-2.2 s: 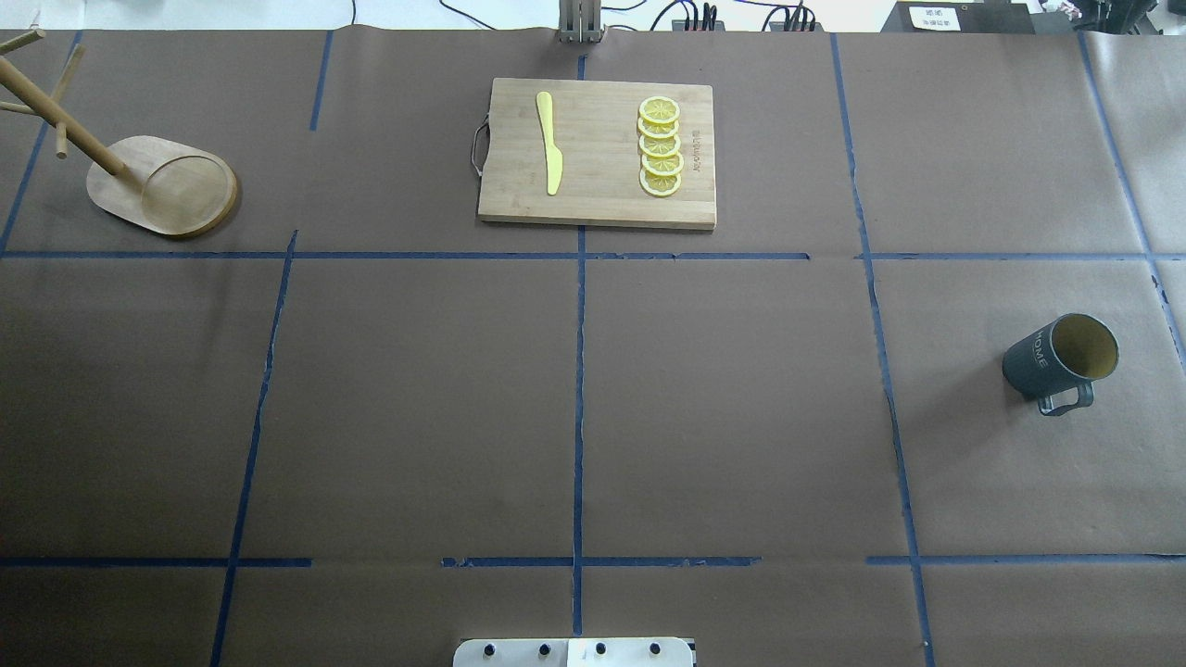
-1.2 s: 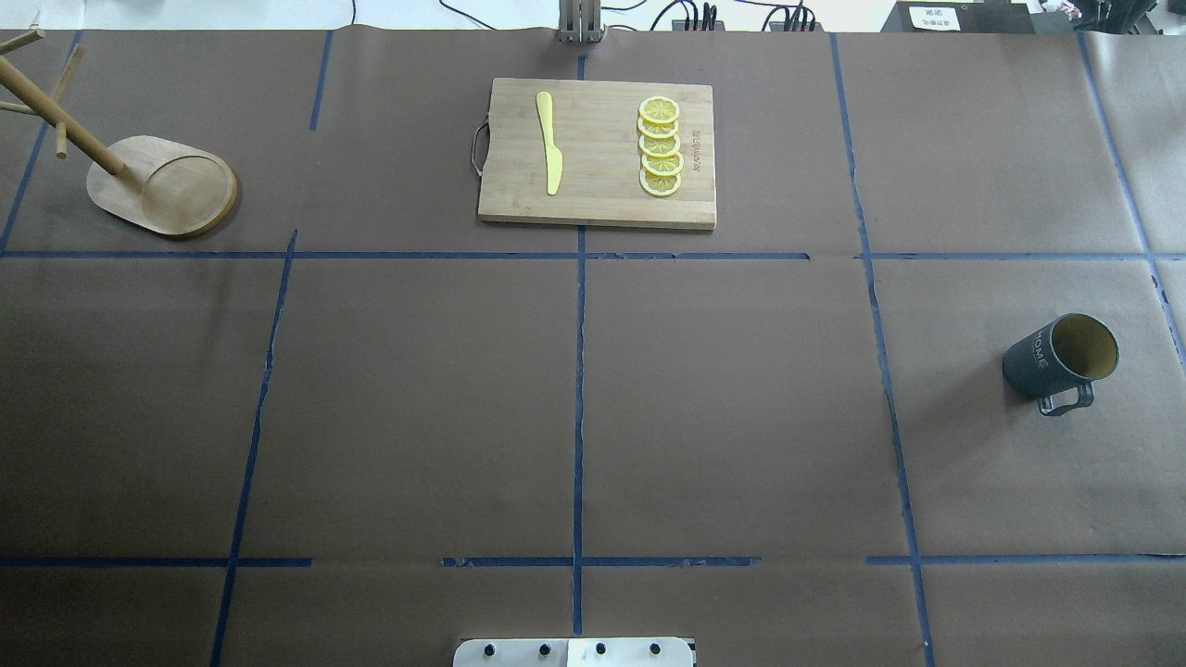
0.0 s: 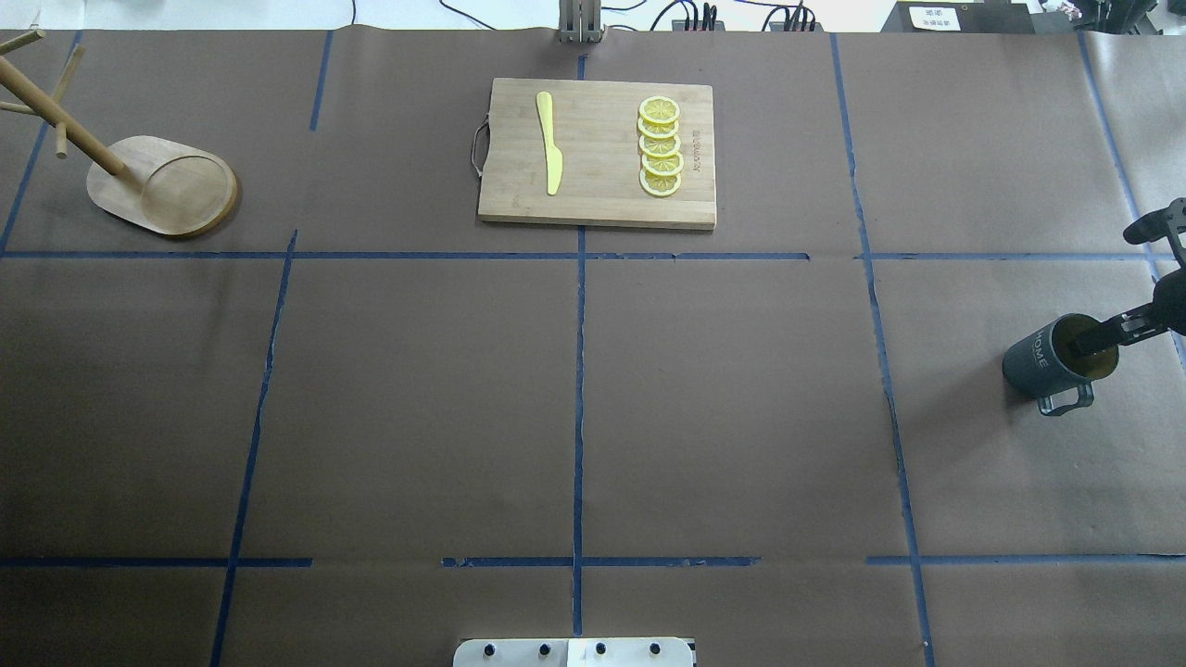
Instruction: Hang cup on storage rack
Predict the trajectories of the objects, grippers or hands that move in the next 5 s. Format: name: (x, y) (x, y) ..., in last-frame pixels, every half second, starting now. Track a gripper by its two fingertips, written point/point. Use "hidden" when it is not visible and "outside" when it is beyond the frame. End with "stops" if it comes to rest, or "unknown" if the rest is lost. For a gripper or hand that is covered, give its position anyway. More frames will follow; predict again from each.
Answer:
dark teal mug: (1060, 359) (1060, 361) (1056, 362) (1021, 342) (932, 324) (789, 329) (646, 334) (551, 339) (553, 346) stops
robot's right gripper: (1073, 348)/(1132, 329) (1068, 361)/(1095, 351) (1072, 354)/(1075, 353) (1038, 335)/(1041, 334) (935, 318)/(938, 320) (776, 329)/(779, 330) (626, 337)/(629, 339) (580, 360)/(582, 362) (575, 363)/(595, 378) (567, 312)/(630, 351) (710, 258)/(790, 281)

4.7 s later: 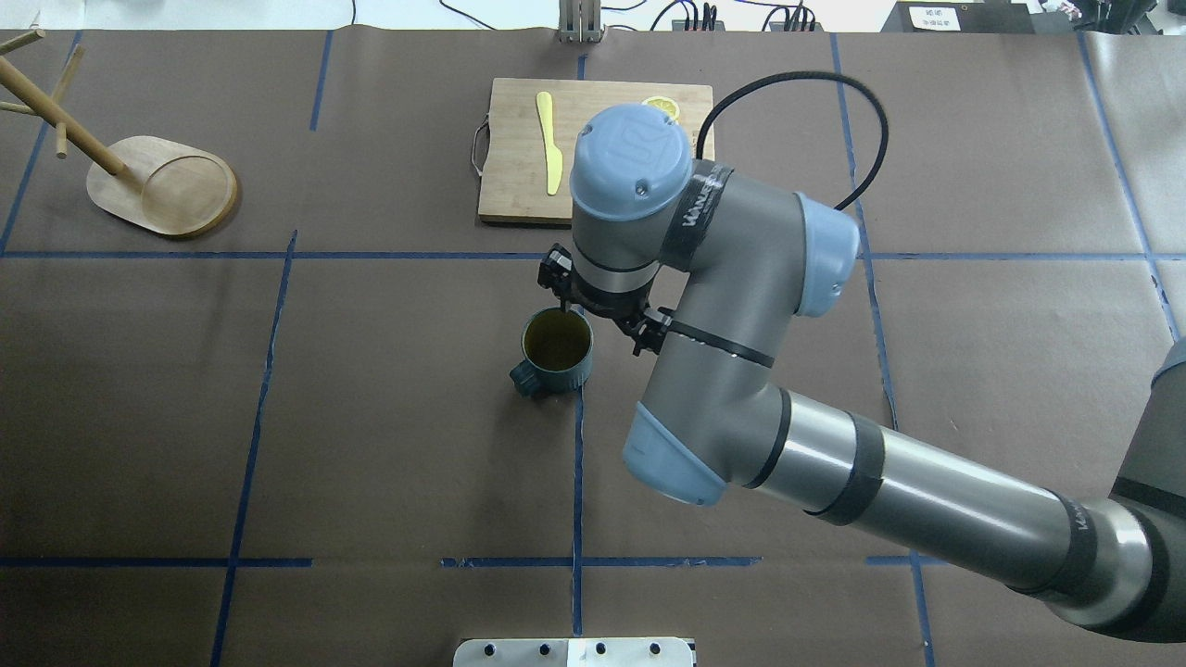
robot's left gripper: outside outside outside outside outside (97, 219)/(144, 261) (286, 255)/(329, 302) (402, 302)/(445, 347) (474, 373)/(519, 421) (497, 374)/(540, 423) (515, 354)/(557, 403)
robot's right gripper: (610, 291)/(682, 325) (809, 227)/(891, 240) (1063, 231)/(1144, 223) outside outside outside outside outside outside stops

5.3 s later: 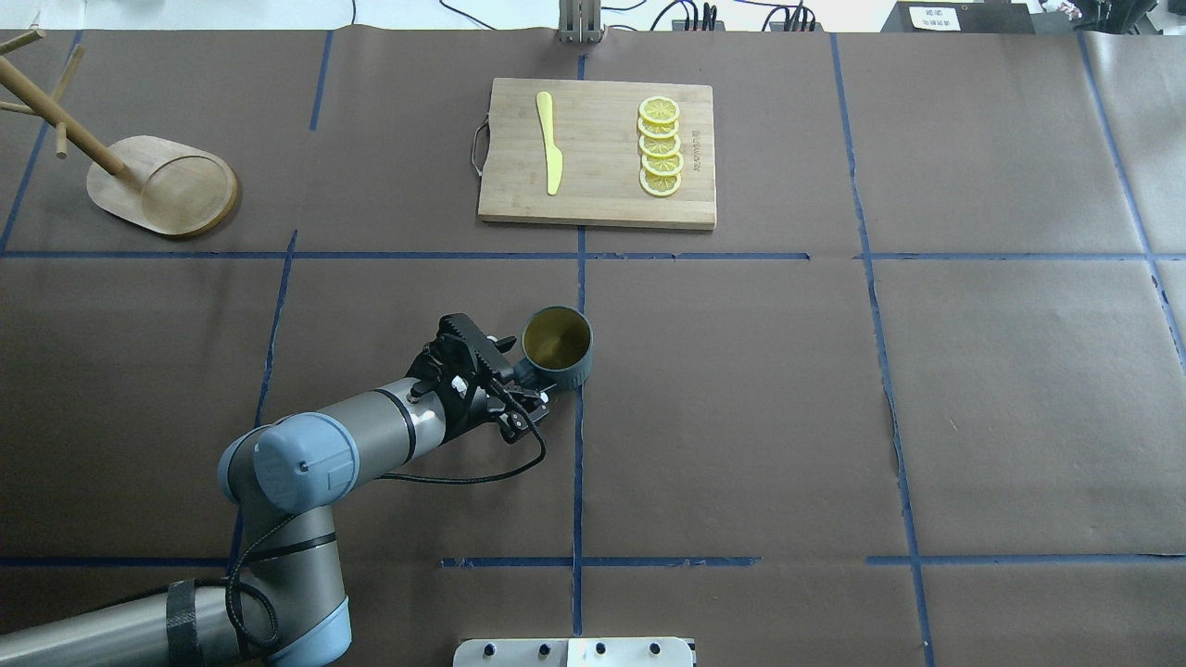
dark teal mug: (554, 350) (554, 341) (563, 339) (540, 289) (508, 226) (458, 157) (329, 63) (234, 47) (143, 41) (76, 38) (54, 46)
robot's left gripper: (512, 346)/(553, 391) (521, 348)/(552, 382) (538, 369)/(551, 383) (546, 363)/(559, 367) (522, 286)/(531, 279) (425, 149)/(427, 132) (323, 75)/(317, 54) (202, 25)/(191, 3) (117, 26)/(105, 4) (78, 49)/(65, 29) (53, 59)/(40, 39)

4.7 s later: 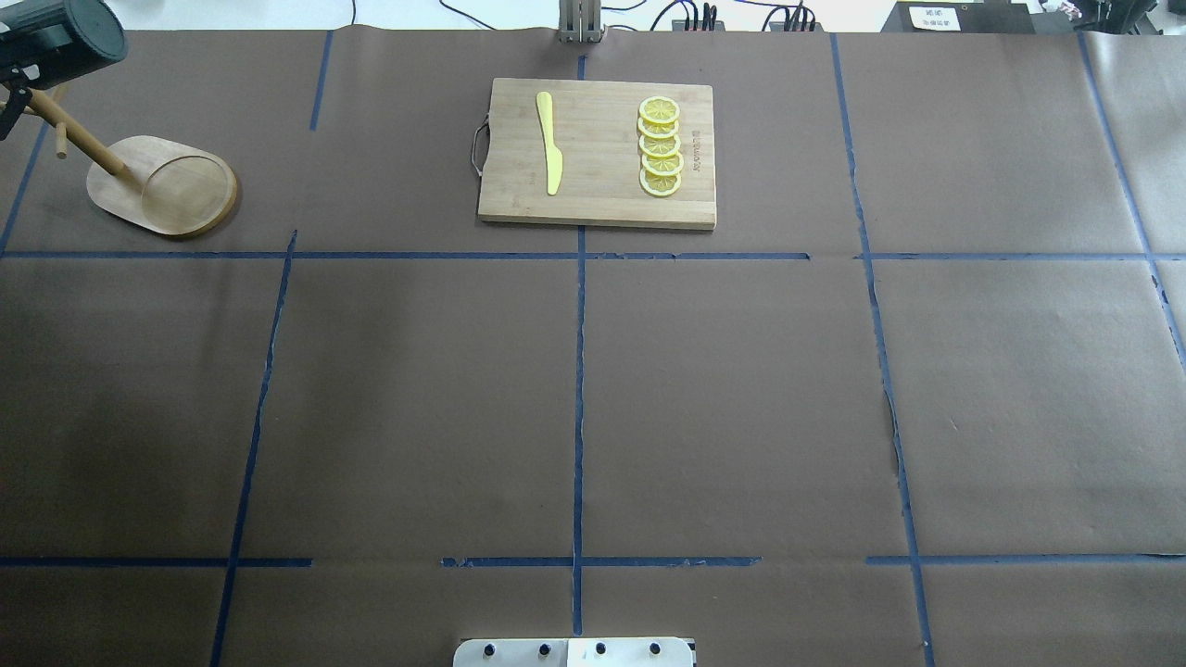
robot's left gripper: (66, 50)/(53, 30) (46, 68)/(33, 49) (47, 80)/(31, 57) (59, 109)/(9, 37) (68, 119)/(15, 33) (35, 155)/outside outside outside outside outside outside

